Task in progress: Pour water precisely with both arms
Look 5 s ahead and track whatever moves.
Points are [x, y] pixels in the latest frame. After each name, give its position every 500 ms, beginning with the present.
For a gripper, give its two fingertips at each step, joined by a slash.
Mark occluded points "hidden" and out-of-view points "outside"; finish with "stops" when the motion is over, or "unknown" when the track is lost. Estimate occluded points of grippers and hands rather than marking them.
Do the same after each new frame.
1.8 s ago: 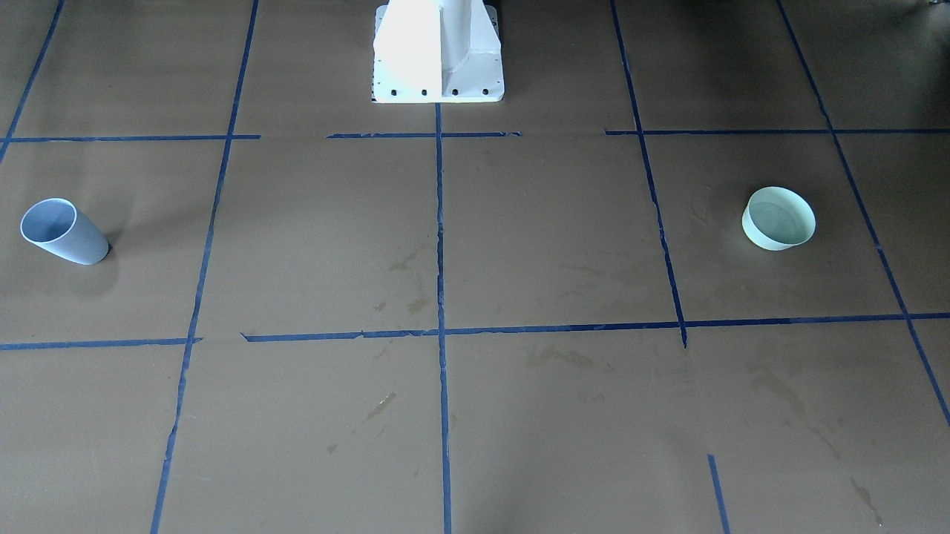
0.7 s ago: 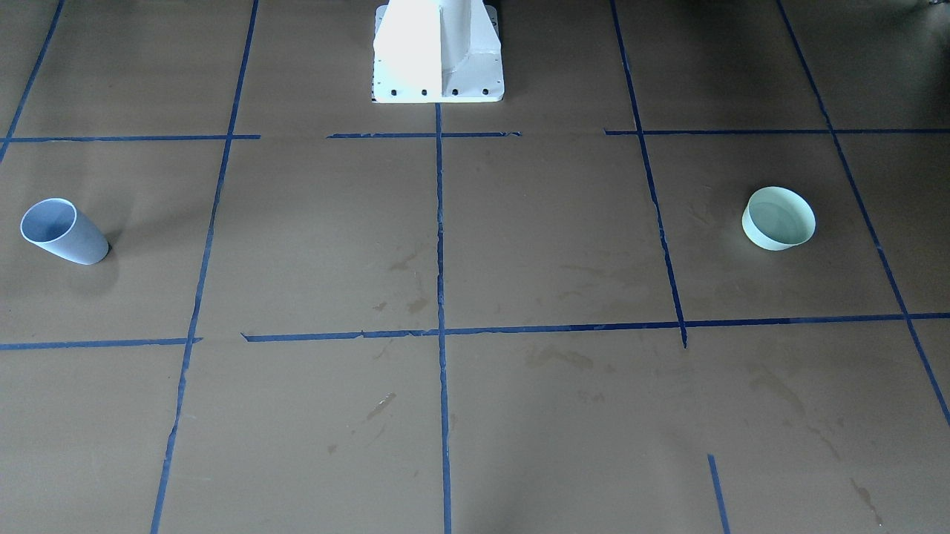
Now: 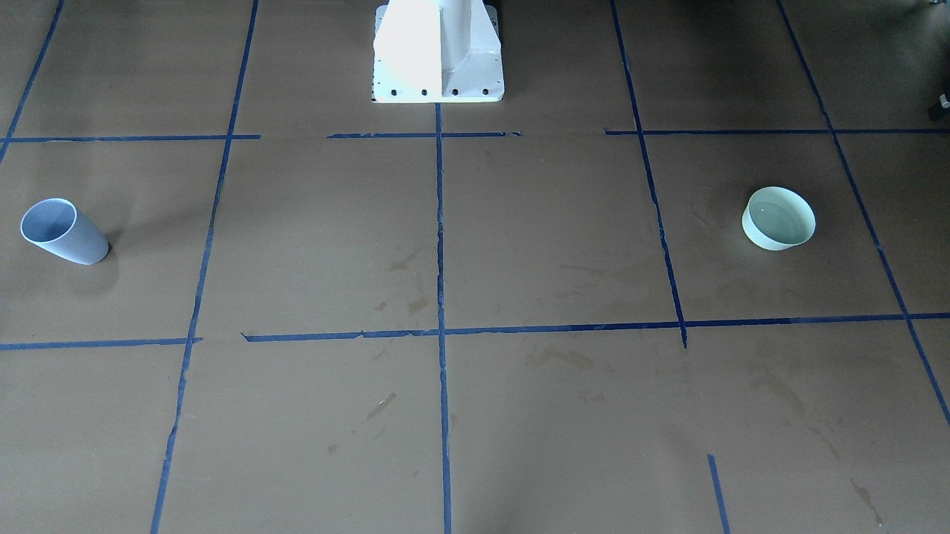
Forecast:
pale green bowl: [778, 218] [778, 218] [778, 218] [778, 218] [779, 218] [780, 218] [761, 215] [711, 210] [610, 210] [510, 209] [457, 212]
robot's left gripper: outside/[925, 127] [922, 184]/[875, 175] [875, 206]/[828, 203] [850, 213]/[804, 211] [833, 222]/[793, 219] [811, 223]/[800, 222] [785, 218]/[784, 218] [712, 213]/[711, 213] [581, 203]/[579, 203] [500, 209]/[498, 209] [472, 217]/[470, 217]

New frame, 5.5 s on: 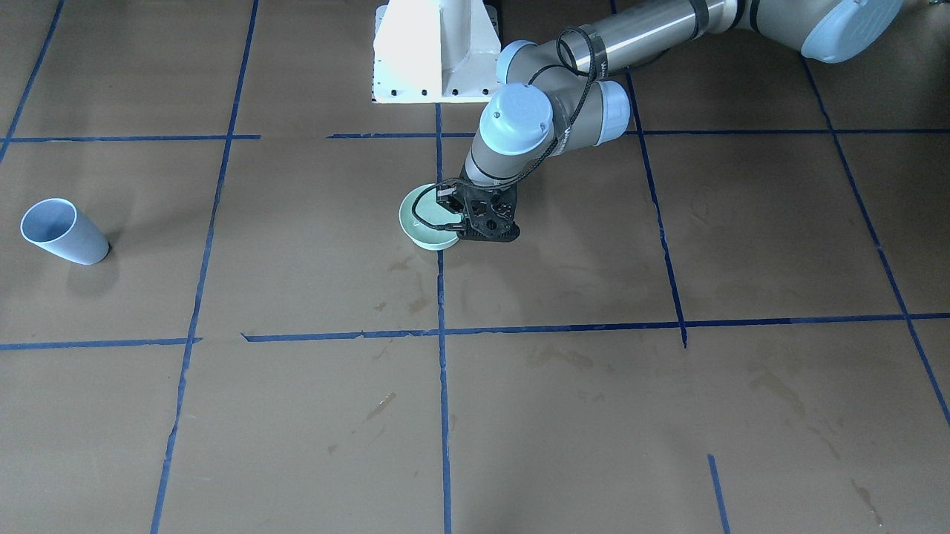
robot's left gripper: [466, 216]/[465, 216] [477, 217]/[454, 215] [499, 208]/[450, 205] [521, 200]/[472, 196] [540, 193]/[492, 188] [560, 187]/[511, 183] [574, 189]/[525, 186] [580, 190]/[531, 188] [583, 188]/[533, 187] [586, 187]/[537, 186] [597, 189]/[548, 189]
robot's right gripper: outside outside outside [43, 152]/outside [88, 159]/[35, 174] [108, 169]/[54, 180] [110, 178]/[55, 185] [101, 189]/[47, 194] [97, 196]/[41, 199] stops

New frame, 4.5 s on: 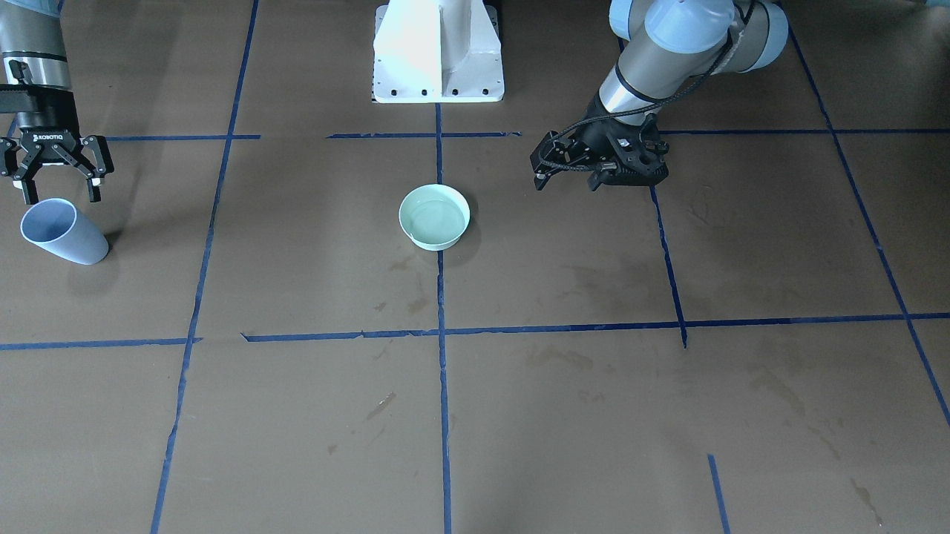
robot's left gripper: [587, 187]/[538, 186] [597, 189]/[549, 189] [599, 189]/[551, 189] [600, 188]/[551, 188] [600, 188]/[552, 188] stops
robot's right gripper: [100, 199]/[42, 201] [99, 203]/[42, 205] [101, 208]/[45, 211] [111, 208]/[55, 213] [108, 207]/[51, 212] [106, 207]/[48, 213] [96, 211]/[38, 216] [96, 216]/[37, 221] [100, 218]/[41, 224] stops

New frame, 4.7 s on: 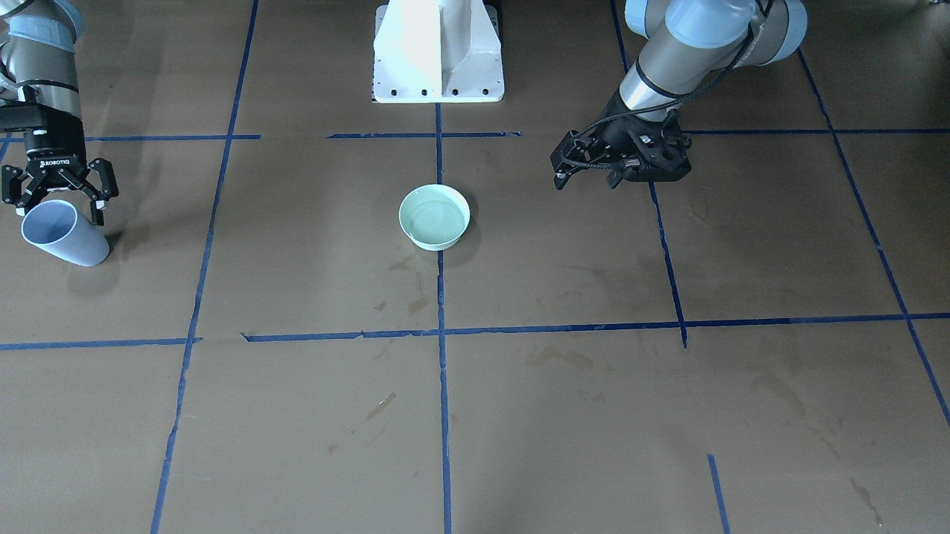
light blue cup: [65, 233] [65, 233] [65, 233] [66, 233] [70, 234] [94, 232] [133, 227] [208, 219] [283, 210] [328, 202] [352, 196]
robot's left gripper: [606, 185]/[558, 185] [606, 184]/[558, 184] [612, 178]/[563, 178] [613, 172]/[565, 172] [614, 169]/[565, 169] [615, 169]/[567, 169] [618, 170]/[570, 171] [621, 173]/[573, 175] [625, 176]/[576, 178] [632, 176]/[584, 179] [638, 175]/[590, 178]
robot's right gripper: [103, 222]/[44, 228] [103, 225]/[43, 230] [105, 229]/[46, 234] [104, 233]/[44, 239] [105, 240]/[54, 245] [124, 241]/[70, 246] [169, 231]/[112, 236] [245, 229]/[190, 234] [317, 216]/[266, 220] [368, 208]/[322, 209] [382, 206]/[339, 203]

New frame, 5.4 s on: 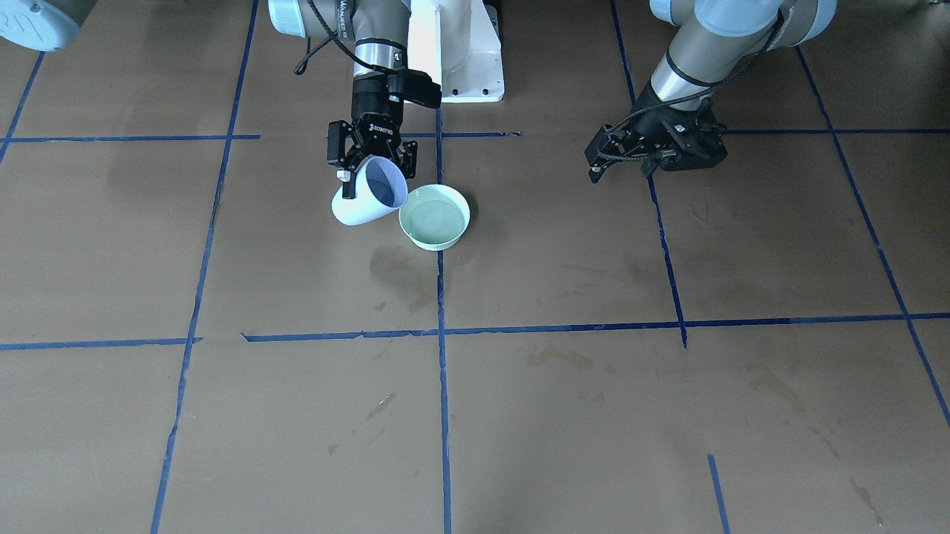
light blue cup: [370, 191] [366, 195] [367, 197] [370, 198] [373, 198] [376, 196] [378, 194] [379, 190] [375, 178] [329, 176] [254, 181]
robot's right gripper: [394, 202]/[355, 197] [388, 205]/[358, 197] [391, 208]/[367, 200] [392, 210]/[372, 202] [391, 208]/[374, 200] [390, 207]/[376, 199] [391, 206]/[379, 197] [406, 199]/[385, 192] [413, 190]/[376, 188] [371, 180]/[321, 182] [297, 190]/[243, 189]

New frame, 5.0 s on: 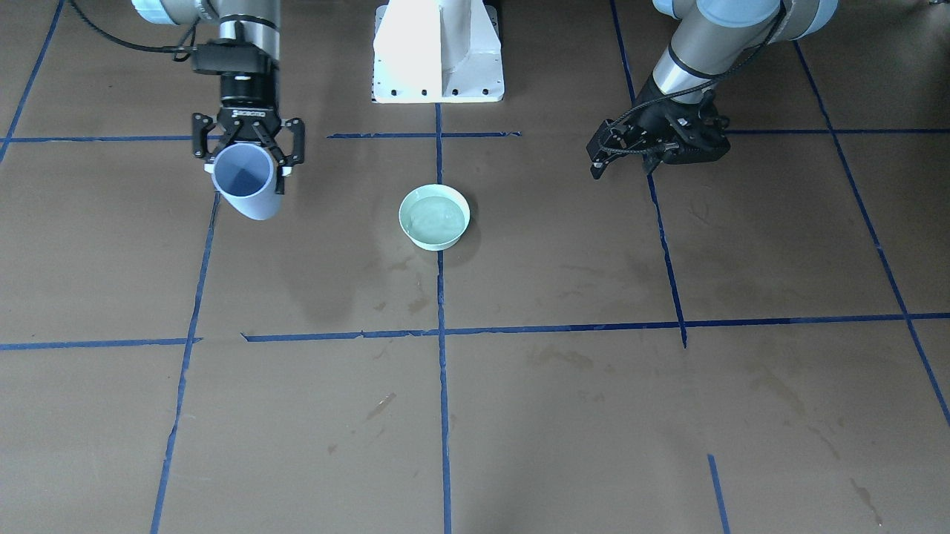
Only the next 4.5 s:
light blue cup: [248, 181] [167, 191] [111, 207] [55, 222] [48, 227] [45, 230] [46, 231] [48, 231] stops
robot's right gripper: [290, 191]/[237, 190] [208, 204]/[155, 200] [144, 220]/[97, 219] [88, 233]/[41, 229] [76, 239]/[30, 235] [76, 241]/[30, 237] [78, 242]/[32, 237] [79, 242]/[33, 238] [83, 241]/[37, 237] [90, 238]/[36, 233]

